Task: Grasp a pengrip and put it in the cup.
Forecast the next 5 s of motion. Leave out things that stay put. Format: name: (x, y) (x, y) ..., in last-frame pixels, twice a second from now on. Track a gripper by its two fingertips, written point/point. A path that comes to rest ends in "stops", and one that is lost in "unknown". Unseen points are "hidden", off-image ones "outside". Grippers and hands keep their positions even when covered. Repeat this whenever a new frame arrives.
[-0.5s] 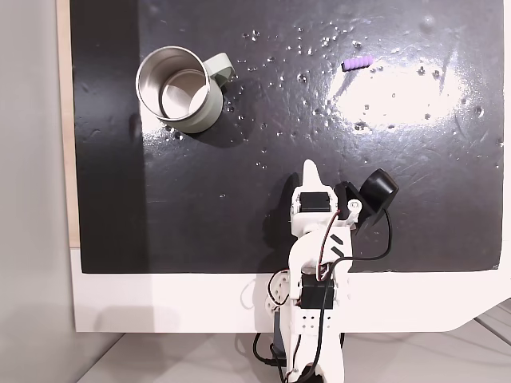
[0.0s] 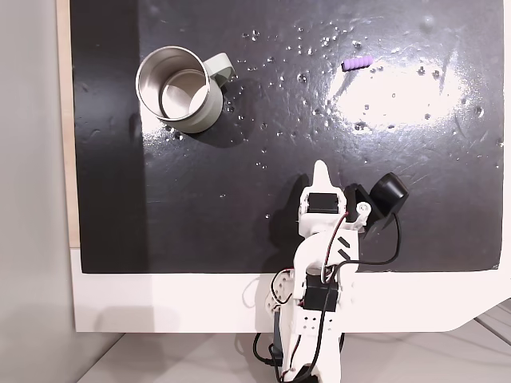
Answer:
gripper: (327, 163)/(327, 163) (356, 132)/(357, 130) (379, 71)/(389, 42) (370, 71)/(377, 45) (358, 69)/(362, 44) (356, 71)/(358, 61) (358, 71)/(358, 70) (332, 60)/(333, 59) (231, 46)/(231, 45) (172, 70)/(172, 69) (180, 79)/(169, 60)

